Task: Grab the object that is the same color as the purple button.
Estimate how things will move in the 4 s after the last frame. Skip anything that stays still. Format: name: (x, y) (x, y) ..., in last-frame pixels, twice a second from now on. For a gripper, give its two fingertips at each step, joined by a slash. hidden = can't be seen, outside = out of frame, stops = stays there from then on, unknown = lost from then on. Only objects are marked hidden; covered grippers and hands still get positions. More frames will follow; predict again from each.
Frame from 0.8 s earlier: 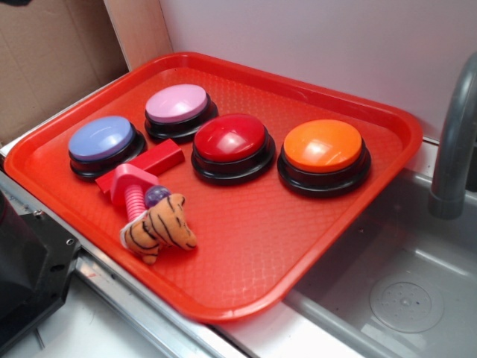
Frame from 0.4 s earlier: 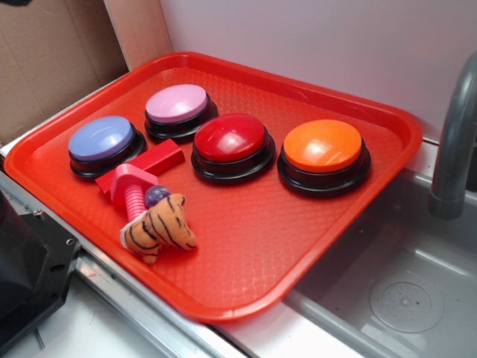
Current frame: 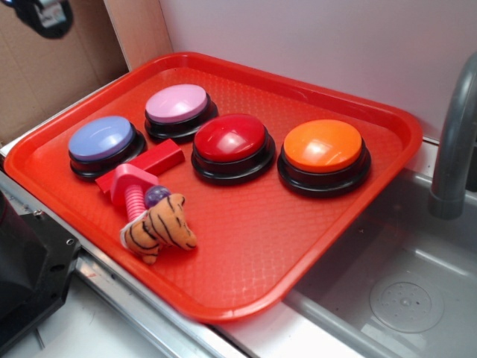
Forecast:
purple ball: (157, 198) (157, 198) (157, 198) (157, 198) (158, 197) (159, 197) (163, 177) (167, 153) (172, 128)
plush tiger toy: (160, 229) (160, 229) (160, 229) (160, 229) (160, 231) (161, 233) (165, 235) (171, 236) (176, 238)
robot's right gripper: (32, 11)/(62, 35) (127, 60)/(128, 101) (162, 110)/(153, 157) (176, 144)/(163, 193) (179, 168)/(164, 216) (174, 180)/(161, 219) (173, 191)/(165, 216) (173, 187)/(166, 210) (175, 128)/(180, 150)

